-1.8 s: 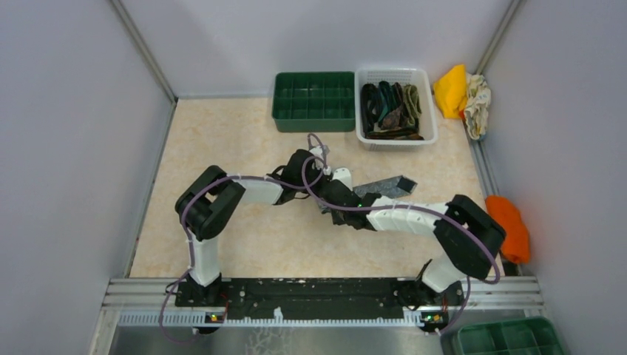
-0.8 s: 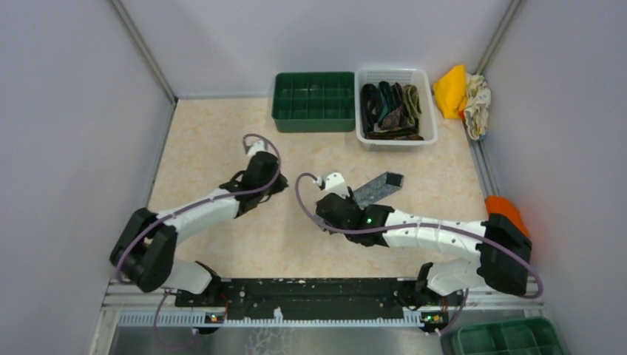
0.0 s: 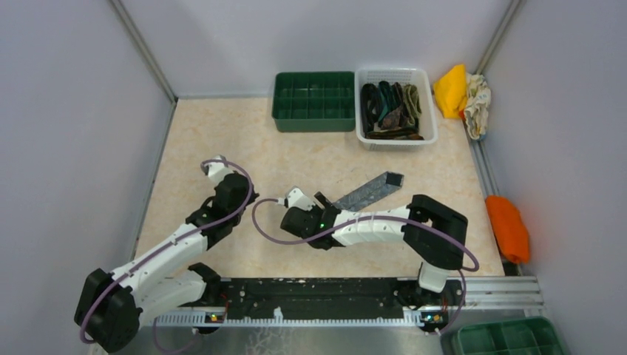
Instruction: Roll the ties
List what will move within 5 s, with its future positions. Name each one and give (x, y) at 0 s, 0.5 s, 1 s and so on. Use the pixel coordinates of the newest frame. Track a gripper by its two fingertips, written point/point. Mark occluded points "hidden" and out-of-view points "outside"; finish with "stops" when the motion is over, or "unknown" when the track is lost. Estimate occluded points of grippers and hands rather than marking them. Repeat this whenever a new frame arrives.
grey patterned tie: (361, 198) (368, 193) (371, 189) (350, 191) (327, 198) (324, 199) (329, 197) stops
robot's left gripper: (251, 184)/(251, 184) (254, 185)/(254, 185) (256, 183)/(256, 183) (255, 178)/(255, 178) (262, 173)/(262, 173) (274, 177)/(274, 177) (288, 183)/(288, 183) (305, 182)/(305, 182) (312, 180)/(312, 180) (317, 186)/(317, 186) (318, 188)/(318, 188)
robot's right gripper: (314, 226)/(332, 209) (328, 217)/(347, 203) (340, 206)/(354, 199) (317, 210)/(327, 205) (294, 216)/(302, 214) (304, 210)/(317, 207) (317, 203)/(333, 198) (333, 193)/(341, 191) (345, 207)/(346, 207) (335, 222)/(335, 222) (322, 210)/(323, 210)

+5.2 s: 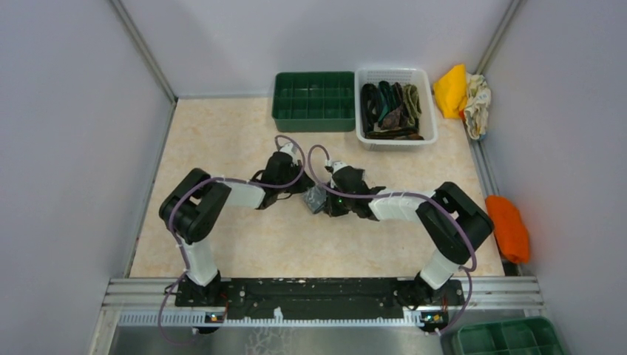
grey patterned tie: (330, 193) (329, 192) (329, 191) (331, 187) (339, 178) (319, 185) (306, 190) (306, 189) (309, 183) (309, 178) (310, 176)
robot's left gripper: (313, 183)/(313, 183) (257, 168)/(257, 168) (235, 176)/(235, 176) (239, 177)/(239, 177) (241, 176)/(241, 176) (244, 170)/(244, 170) (254, 168)/(254, 168) (266, 172)/(266, 172) (271, 175)/(271, 175) (282, 181)/(282, 181) (301, 181)/(301, 181)
robot's right gripper: (325, 210)/(325, 210) (314, 199)/(322, 193) (308, 212)/(321, 195) (318, 200)/(330, 183) (328, 188)/(338, 178) (298, 194)/(308, 188) (291, 200)/(298, 199) (298, 194)/(310, 192) (308, 185)/(321, 181) (313, 172)/(328, 167) (326, 156)/(339, 155)

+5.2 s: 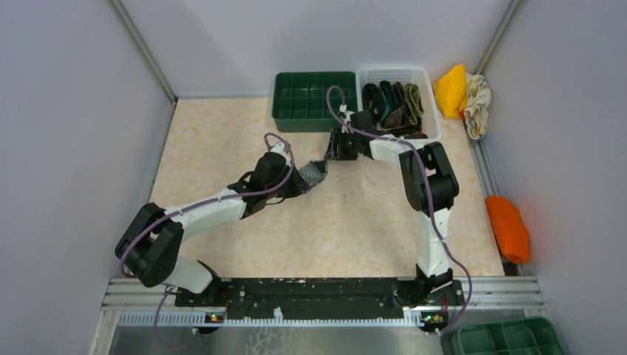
grey patterned tie: (311, 176) (311, 176) (308, 181) (304, 181) (300, 181) (301, 181) (299, 183) (297, 187) (293, 190) stops
robot's left gripper: (309, 186)/(309, 186) (315, 208)/(315, 208) (300, 197)/(300, 197) (297, 198)/(297, 198) (268, 174)/(268, 174) (279, 167)/(279, 167) (285, 170)/(285, 170) (289, 172)/(289, 172) (289, 173)/(289, 173) (275, 187)/(275, 187) (280, 206)/(280, 206)
robot's right gripper: (325, 159)/(335, 159) (320, 159)/(326, 159) (319, 178)/(325, 179) (312, 175)/(318, 179) (312, 177)/(320, 184) (309, 172)/(319, 180) (301, 178)/(312, 184) (295, 183)/(306, 187) (289, 188)/(301, 189) stops

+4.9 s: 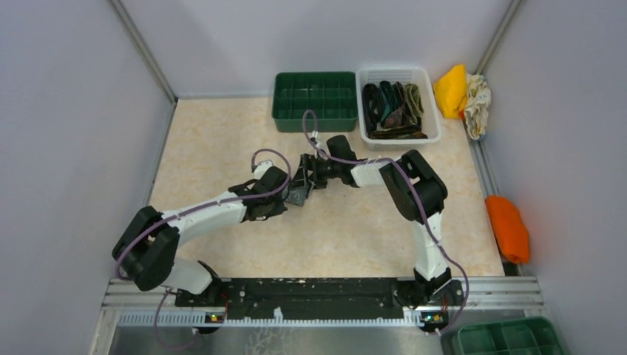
grey patterned tie: (292, 192) (291, 191) (288, 187) (288, 187) (290, 191) (291, 193) (290, 193) (293, 191) (299, 187) (301, 189) (310, 179)
robot's left gripper: (280, 208)/(280, 208) (277, 199)/(277, 199) (260, 191)/(260, 191) (269, 161)/(269, 161) (286, 174)/(286, 174) (286, 174)/(286, 174) (263, 194)/(263, 194) (283, 201)/(283, 201) (290, 194)/(290, 194) (293, 189)/(293, 189) (280, 172)/(280, 172)
robot's right gripper: (288, 189)/(300, 190) (288, 189)/(300, 190) (288, 188)/(300, 189) (287, 187)/(299, 189) (287, 187)/(299, 189) (286, 189)/(298, 189) (286, 189)/(298, 190) (286, 190)/(298, 190) (288, 191)/(298, 190) (297, 192)/(298, 192) (303, 186)/(305, 186)

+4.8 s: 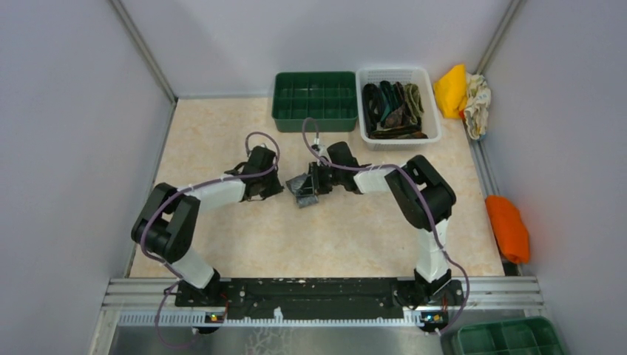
grey patterned tie: (303, 190) (324, 155) (334, 150) (336, 133) (324, 117) (326, 122) (329, 127) (330, 138) stops
green compartment tray: (315, 101) (316, 101) (315, 101) (298, 108) (286, 126) (288, 130) (291, 134) (293, 141) stops
robot's left gripper: (281, 189)/(281, 189) (292, 112)/(292, 112) (284, 105)/(284, 105) (275, 134)/(275, 134) (268, 152)/(268, 152) (267, 159)/(267, 159) (268, 160)/(268, 160) (268, 161)/(268, 161) (268, 161)/(268, 161) (269, 162)/(269, 162) (267, 157)/(267, 157)
robot's right gripper: (299, 194)/(301, 194) (322, 159)/(325, 159) (332, 153)/(335, 152) (333, 135)/(337, 135) (322, 120)/(325, 119) (321, 120)/(324, 119) (328, 132)/(331, 130) (331, 147)/(333, 145) (324, 144)/(337, 134) (322, 143)/(338, 131) (327, 125)/(350, 115)

